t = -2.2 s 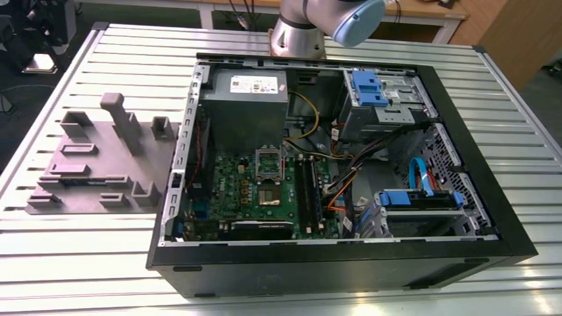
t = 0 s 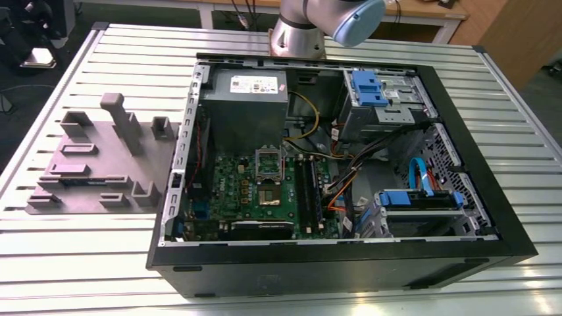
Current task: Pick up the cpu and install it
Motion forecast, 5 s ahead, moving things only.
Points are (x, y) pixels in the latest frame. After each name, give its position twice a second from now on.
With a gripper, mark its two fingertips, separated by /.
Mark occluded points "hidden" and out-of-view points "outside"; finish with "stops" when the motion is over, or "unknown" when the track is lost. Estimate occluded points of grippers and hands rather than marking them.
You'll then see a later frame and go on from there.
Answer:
square silver CPU chip: (39, 58) (40, 58) (42, 58) (43, 58) (45, 58) (46, 58) (47, 58) (48, 58) stops

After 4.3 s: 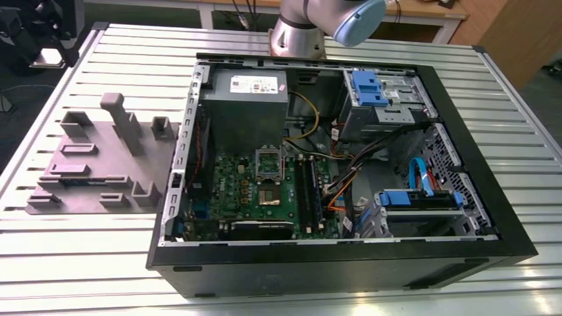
square silver CPU chip: (51, 58) (52, 58) (53, 58) (54, 58) (55, 58) (56, 58) (58, 58) (59, 58) stops

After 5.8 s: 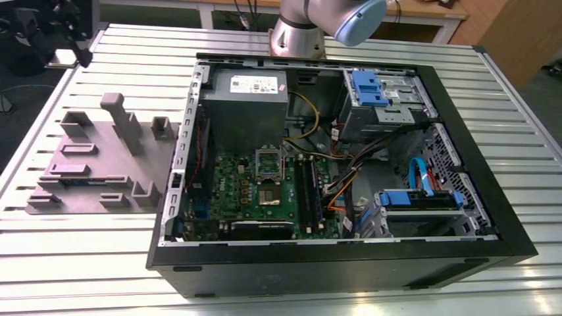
square silver CPU chip: (66, 59) (67, 59) (68, 59) (70, 59) (71, 59) (73, 59) (74, 59) stops
gripper: (90, 71)/(59, 70) (91, 71)/(61, 70) (92, 71)/(62, 70) (94, 71)/(64, 70) (95, 71)/(65, 70) (96, 71)/(66, 70) (98, 71)/(67, 70) stops

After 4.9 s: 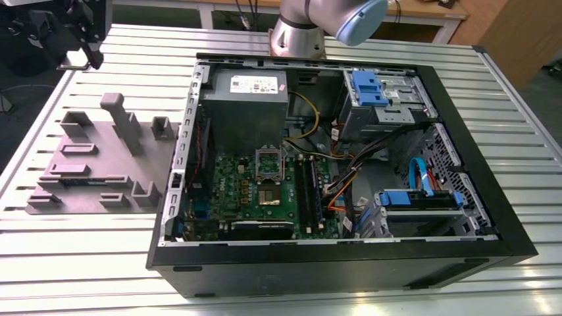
square silver CPU chip: (77, 60) (79, 60) (81, 61) (82, 61) (85, 61) (86, 61) (88, 61) (89, 61) (91, 61) stops
gripper: (100, 72)/(70, 71) (102, 72)/(72, 71) (104, 72)/(73, 71) (106, 72)/(75, 71) (107, 72)/(77, 71) (109, 72)/(79, 71) (111, 73)/(80, 71) (113, 73)/(82, 71) stops

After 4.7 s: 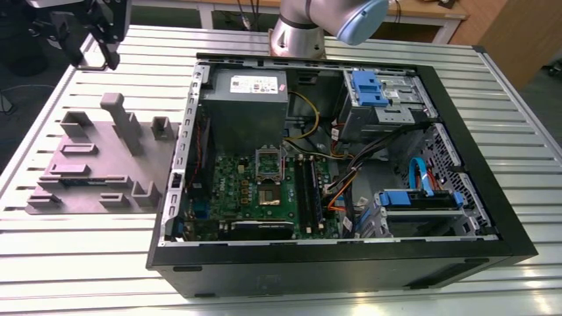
square silver CPU chip: (94, 61) (95, 61) (96, 61) (97, 61) (98, 61) (99, 61) (100, 61) (101, 61) stops
gripper: (116, 73)/(86, 71) (117, 73)/(87, 71) (118, 73)/(88, 71) (119, 73)/(89, 71) (120, 73)/(90, 72) (121, 73)/(91, 72) (122, 73)/(92, 72) (123, 73)/(93, 72) (125, 73)/(94, 72) stops

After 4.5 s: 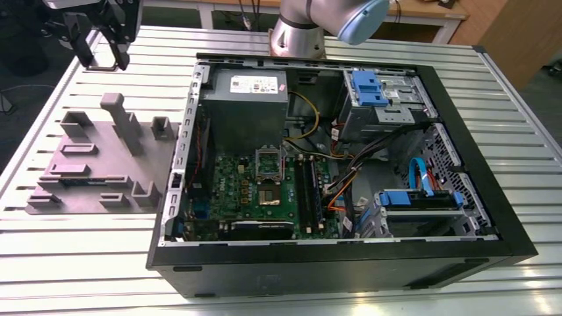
square silver CPU chip: (104, 61) (106, 61) (107, 61) (109, 61) (110, 62) (112, 62) (113, 62) (114, 62) (118, 63) (122, 63) (126, 63)
gripper: (126, 73)/(96, 72) (128, 73)/(98, 72) (130, 73)/(100, 72) (131, 73)/(101, 72) (132, 73)/(102, 72) (134, 73)/(104, 72) (135, 73)/(105, 72) (137, 73)/(107, 72) (139, 73)/(109, 72) (143, 73)/(113, 72) (147, 73)/(118, 72)

